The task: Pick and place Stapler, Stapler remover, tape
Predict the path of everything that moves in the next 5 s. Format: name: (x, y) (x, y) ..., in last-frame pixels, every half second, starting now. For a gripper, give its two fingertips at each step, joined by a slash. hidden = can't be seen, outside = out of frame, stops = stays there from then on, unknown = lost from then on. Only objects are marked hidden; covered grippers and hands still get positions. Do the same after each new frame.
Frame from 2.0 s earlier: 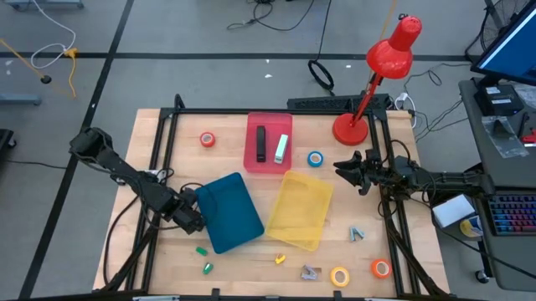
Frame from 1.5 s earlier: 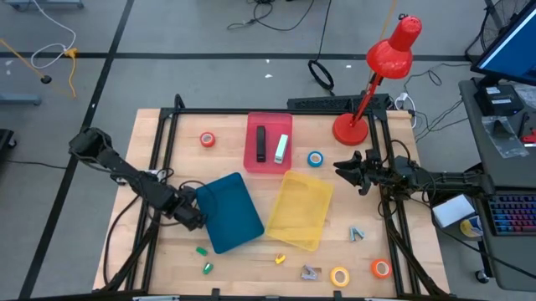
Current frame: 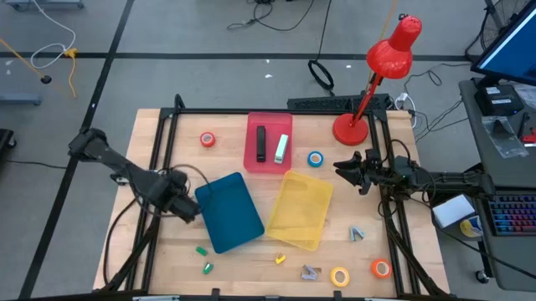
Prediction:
robot's left gripper: (173, 198)/(176, 200) (226, 139)/(230, 140) (270, 134)/(272, 135) (271, 133)/(275, 133) (270, 133)/(276, 134) (270, 134)/(278, 136) (265, 139)/(273, 140) (245, 166)/(252, 171) (203, 209)/(208, 220) (194, 228)/(196, 240) (198, 242)/(198, 253)

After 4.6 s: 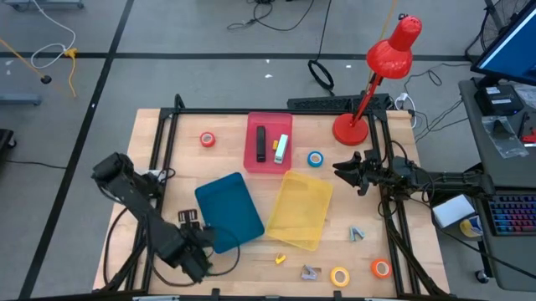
robot's left gripper: (195, 231)/(196, 243) (199, 243)/(198, 255) (195, 242)/(194, 253) (201, 243)/(199, 254) (202, 246)/(200, 257) (197, 252)/(196, 256) (169, 243)/(171, 246) (200, 186)/(203, 188) (238, 157)/(240, 159) (255, 150)/(258, 152) (258, 151)/(261, 153)

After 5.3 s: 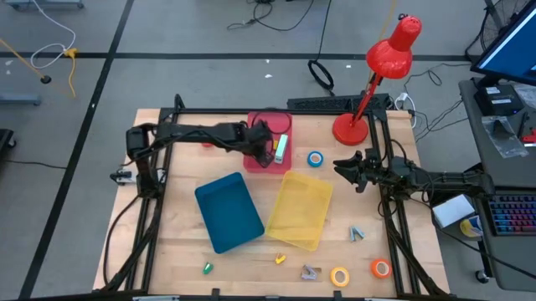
robot's left gripper: (260, 147)/(263, 150) (253, 159)/(255, 163) (254, 156)/(255, 160) (252, 150)/(256, 159) (241, 157)/(247, 165) (215, 221)/(221, 228) (198, 254)/(206, 263) (197, 262)/(206, 271) (200, 264)/(209, 272) (202, 263)/(210, 271) (200, 267)/(202, 269)

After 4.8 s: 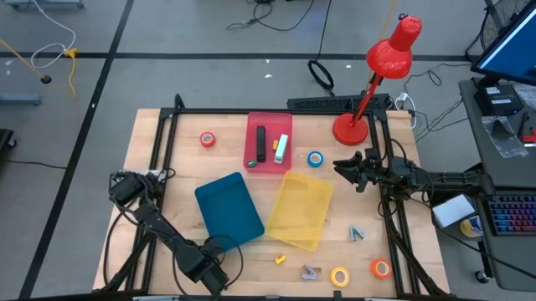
small green and silver stapler: hidden hidden (215, 159) (254, 133) hidden hidden hidden hidden hidden hidden (269, 165)
robot's left gripper: (204, 264)/(207, 268) (177, 252)/(180, 255) (208, 171)/(211, 172) (260, 120)/(262, 122) (279, 142)/(282, 143) (269, 149)/(271, 151) (272, 154)/(275, 156) (272, 156)/(274, 158) (271, 155)/(275, 158) (269, 153)/(276, 158) (274, 153)/(279, 159)

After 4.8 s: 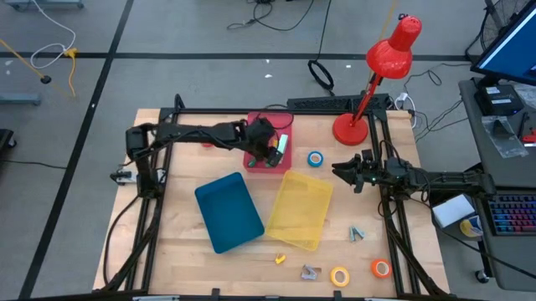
robot's left gripper: (271, 151)/(278, 156) (276, 175)/(279, 182) (274, 207)/(275, 219) (274, 227)/(278, 237) (234, 210)/(239, 219) (206, 195)/(210, 204) (200, 206)/(200, 215) (193, 202)/(191, 211) stops
robot's right gripper: (332, 170)/(333, 167) (332, 170)/(333, 167) (332, 170)/(333, 166) (336, 170)/(334, 166) (353, 176)/(347, 168) (316, 225)/(309, 213) (281, 267)/(276, 254) (271, 279)/(268, 267) (277, 275)/(274, 265) (275, 269)/(272, 259) (277, 268)/(274, 259)

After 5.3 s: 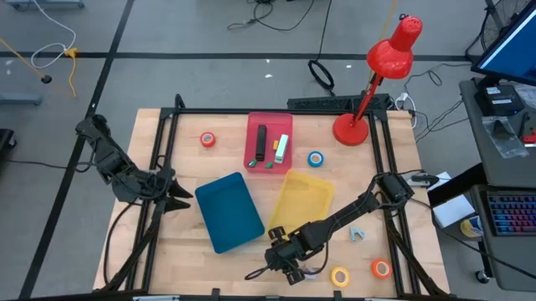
small yellow and silver stapler: hidden hidden hidden hidden (260, 154) hidden hidden hidden (271, 130) stops
robot's left gripper: (194, 198)/(192, 207) (194, 198)/(192, 207) (194, 197)/(193, 206) (195, 197)/(193, 206) (195, 195)/(194, 203) (197, 182)/(198, 190) (199, 180)/(200, 187) (200, 181)/(202, 188) (200, 181)/(202, 189) stops
robot's right gripper: (276, 266)/(273, 257) (279, 265)/(276, 255) (281, 262)/(279, 254) (272, 270)/(271, 267) (262, 188)/(262, 185) (275, 130)/(276, 128) (278, 129)/(280, 127) (276, 129)/(278, 125) (277, 130)/(281, 124) (308, 151)/(312, 144) (320, 152)/(325, 145)

